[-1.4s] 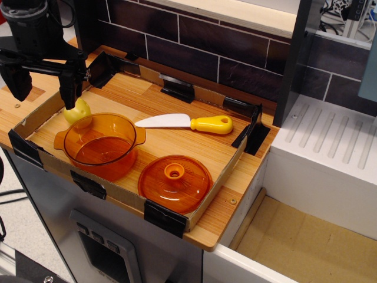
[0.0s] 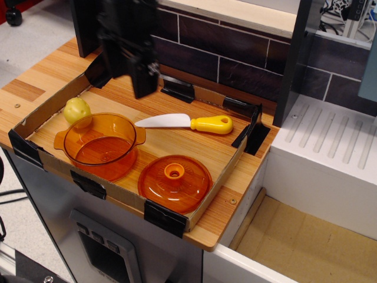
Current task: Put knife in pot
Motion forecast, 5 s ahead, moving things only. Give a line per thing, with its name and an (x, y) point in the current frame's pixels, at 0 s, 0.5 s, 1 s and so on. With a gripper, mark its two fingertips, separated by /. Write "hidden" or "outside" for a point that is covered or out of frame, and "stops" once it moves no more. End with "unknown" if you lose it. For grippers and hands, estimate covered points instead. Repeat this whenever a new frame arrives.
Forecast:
toy knife with yellow handle: (186, 123) (186, 123) (186, 123) (186, 123) (186, 123) (184, 124) (177, 117) (164, 98) (122, 99) (88, 111) (66, 127)
black robot gripper: (145, 95)/(118, 76) (172, 110)/(151, 87) (199, 124)/(182, 98) (221, 138)/(204, 110) (226, 145)/(208, 116) (222, 141)/(212, 121) (216, 134)/(208, 116) (205, 116)/(198, 99) (160, 118)/(155, 101) (123, 132)/(121, 114) (98, 150)/(99, 131)

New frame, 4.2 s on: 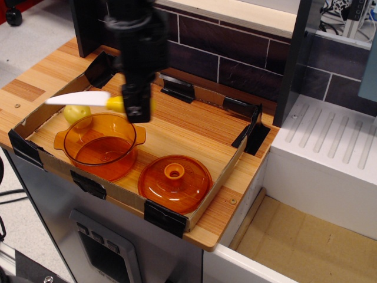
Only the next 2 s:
toy knife with yellow handle: (102, 101) (79, 118) (71, 131) (82, 138) (82, 138)
black robot gripper: (138, 121)/(134, 104) (113, 140)/(112, 121) (99, 150)/(100, 127) (103, 139)/(104, 109) (108, 106)/(108, 76)

